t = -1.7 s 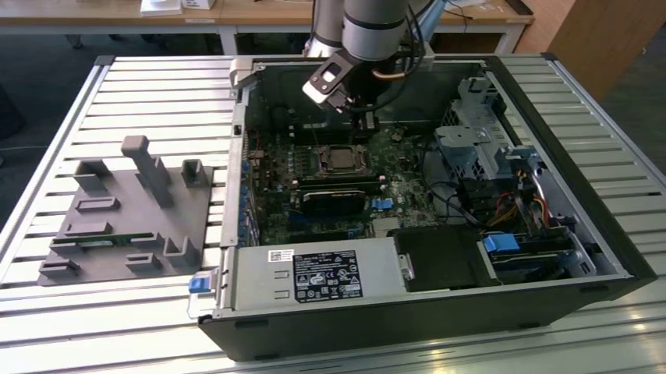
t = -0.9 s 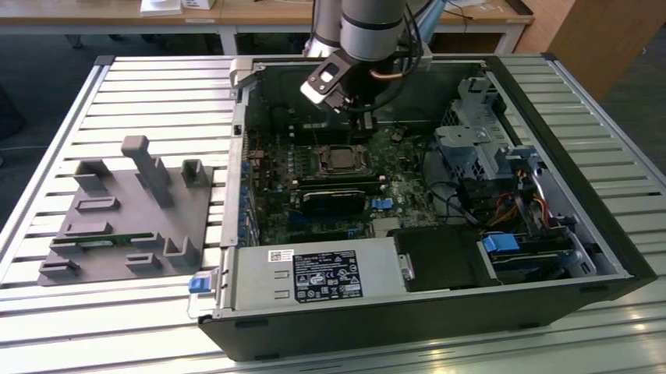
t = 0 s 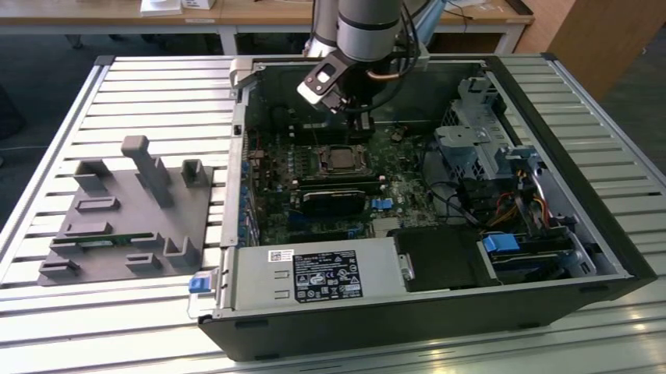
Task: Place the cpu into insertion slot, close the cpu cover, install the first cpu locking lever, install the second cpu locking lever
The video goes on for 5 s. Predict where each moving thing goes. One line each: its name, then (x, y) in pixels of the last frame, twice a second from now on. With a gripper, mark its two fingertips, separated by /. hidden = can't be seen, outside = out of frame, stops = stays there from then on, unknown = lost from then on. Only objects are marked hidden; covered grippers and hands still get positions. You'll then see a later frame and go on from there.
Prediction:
metal cpu locking lever: (357, 138) (355, 138) (354, 139) (352, 141) (350, 143) (349, 145) stops
gripper: (353, 143)/(353, 143) (351, 144)/(351, 143) (348, 146)/(348, 146) (345, 150)/(345, 149) (340, 152)/(339, 152) (335, 154)/(335, 153) (333, 155)/(333, 155) stops

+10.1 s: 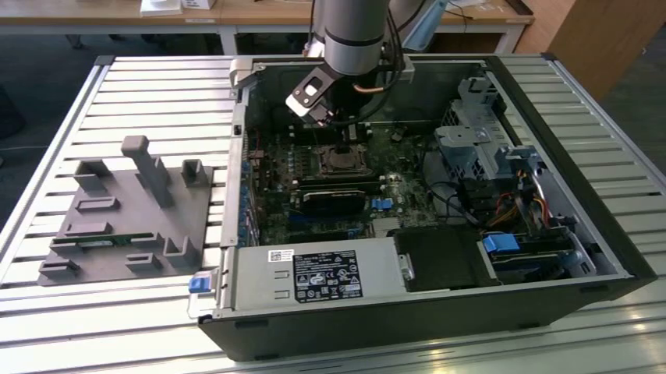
gripper: (342, 152)/(342, 151) (342, 151)/(342, 151) (342, 150)/(342, 150) (342, 149)/(342, 149) (342, 148)/(342, 148) (343, 147)/(343, 146) (343, 143)/(343, 143) (344, 139)/(344, 138) (345, 133)/(345, 133) stops

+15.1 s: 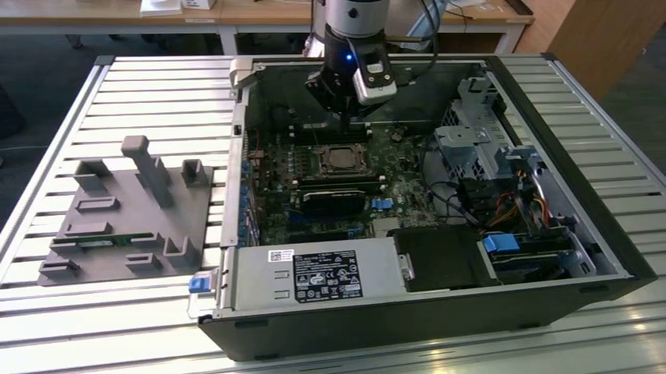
gripper: (345, 130)/(344, 130) (345, 130)/(344, 130) (342, 130)/(342, 130) (337, 130)/(336, 130) (336, 131)/(336, 131) (333, 131)/(333, 131) (324, 132)/(324, 132) (317, 132)/(316, 132) (309, 130)/(309, 130) stops

